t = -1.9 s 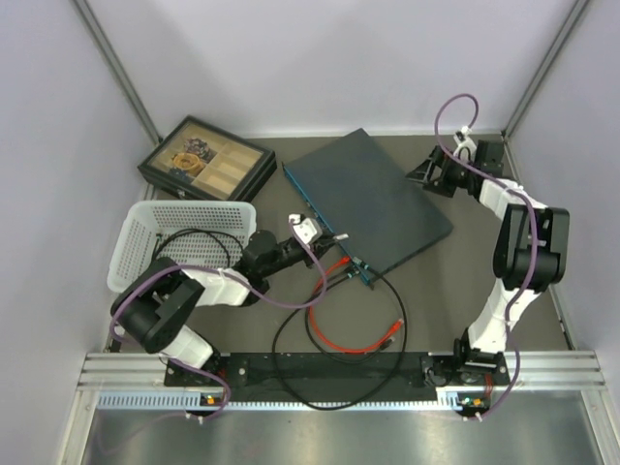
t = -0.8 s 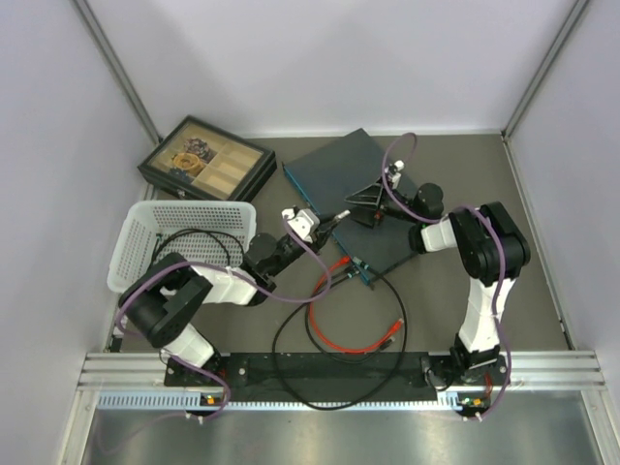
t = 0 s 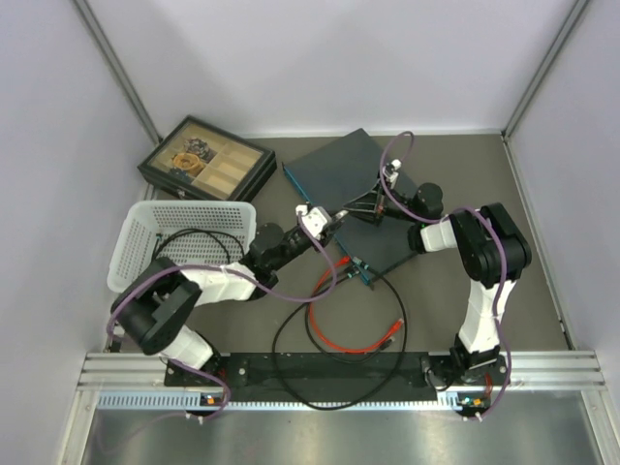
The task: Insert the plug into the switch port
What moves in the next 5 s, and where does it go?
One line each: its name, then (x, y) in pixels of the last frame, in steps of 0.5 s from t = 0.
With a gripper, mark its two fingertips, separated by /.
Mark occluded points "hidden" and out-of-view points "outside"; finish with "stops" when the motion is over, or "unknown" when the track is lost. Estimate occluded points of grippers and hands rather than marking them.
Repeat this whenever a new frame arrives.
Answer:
small silver plug: (342, 214) (342, 214) (342, 213) (341, 213) (335, 227) (330, 241) (330, 246) stops
robot's left gripper: (338, 212)/(344, 220) (334, 216)/(341, 227) (335, 217)/(342, 228) (339, 216)/(342, 220) (337, 222)/(340, 226) (326, 244)/(328, 248) (326, 251)/(328, 254) (328, 255)/(331, 258) stops
robot's right gripper: (341, 207)/(341, 208) (341, 208)/(341, 208) (340, 207)/(340, 207) (340, 206)/(340, 206) (339, 210)/(340, 213) (376, 176)/(392, 182) (425, 176)/(448, 185) (417, 183)/(437, 192) (414, 185)/(433, 195) stops

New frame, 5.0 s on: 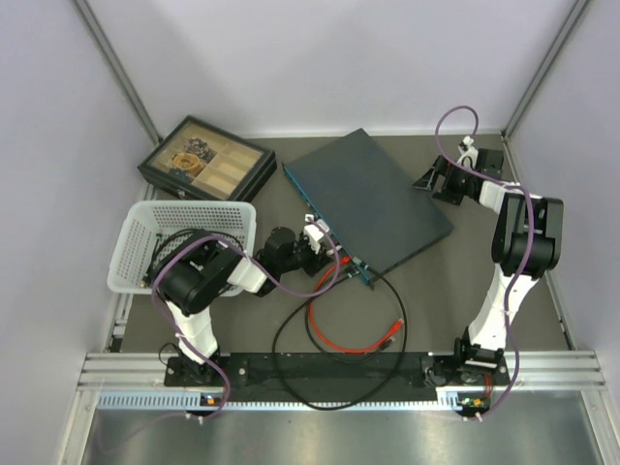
robot's left gripper: (332, 255)/(334, 258) (332, 253)/(334, 256) (332, 255)/(335, 257) (333, 255)/(335, 258) (335, 251)/(337, 254) (342, 249)/(344, 252) (336, 242)/(346, 256) (329, 252)/(332, 257) (340, 242)/(340, 242) (339, 241)/(339, 241) (334, 249)/(334, 249)

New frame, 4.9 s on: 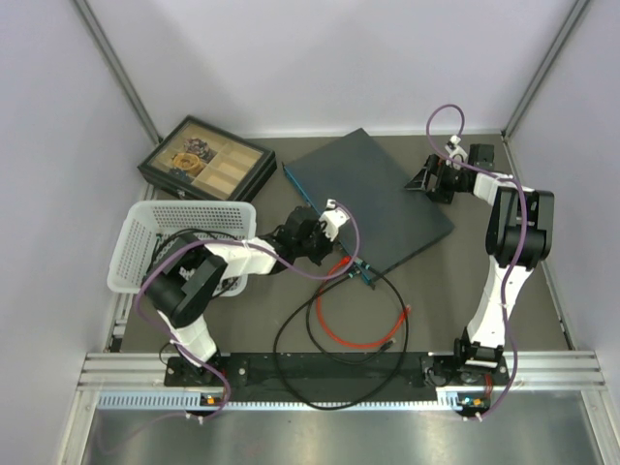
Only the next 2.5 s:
robot's left gripper: (333, 250)/(333, 250) (340, 246)/(340, 246) (345, 243)/(345, 243) (306, 203)/(332, 215) (218, 198)/(257, 203) (193, 229)/(232, 230)
robot's right gripper: (404, 189)/(421, 197) (404, 189)/(421, 197) (405, 187)/(422, 196) (432, 174)/(455, 183) (461, 188)/(494, 197) (467, 222)/(503, 231)

